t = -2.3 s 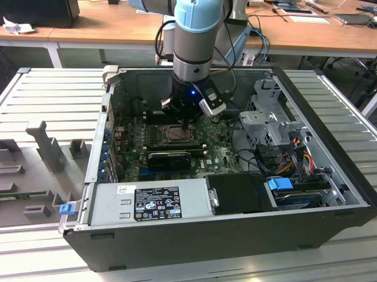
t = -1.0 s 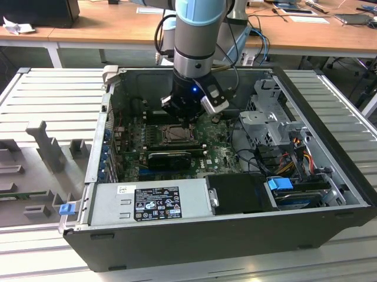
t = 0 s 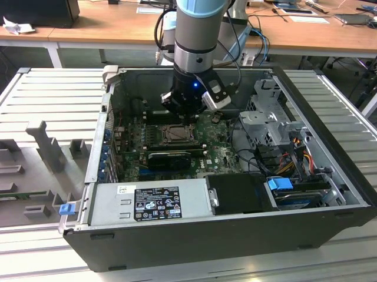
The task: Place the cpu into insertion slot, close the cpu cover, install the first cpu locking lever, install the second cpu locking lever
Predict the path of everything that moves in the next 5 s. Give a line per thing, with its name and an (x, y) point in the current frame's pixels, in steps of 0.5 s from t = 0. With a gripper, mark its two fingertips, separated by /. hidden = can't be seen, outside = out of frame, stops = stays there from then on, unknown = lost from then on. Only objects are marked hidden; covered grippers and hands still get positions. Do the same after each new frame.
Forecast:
gripper: (186, 124)/(186, 124) (186, 126)/(186, 126) (186, 127)/(186, 127) (186, 127)/(186, 127) (186, 128)/(186, 128) (186, 129)/(186, 129) (186, 132)/(186, 132) (186, 133)/(185, 133) (185, 134)/(185, 134) (179, 138)/(179, 138) (173, 140)/(172, 140)

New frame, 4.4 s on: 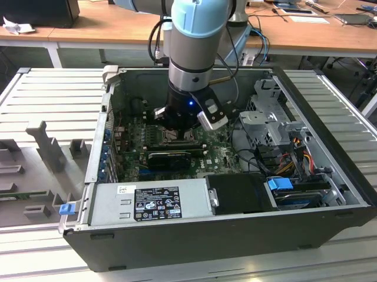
gripper: (181, 138)/(181, 138) (173, 139)/(173, 139) (172, 141)/(172, 142) (168, 144)/(168, 144) (166, 142)/(166, 142) (164, 142)/(163, 142) (163, 143)/(163, 143) (163, 143)/(163, 143) (163, 142)/(162, 142) (162, 142)/(162, 142) (161, 140)/(161, 140)

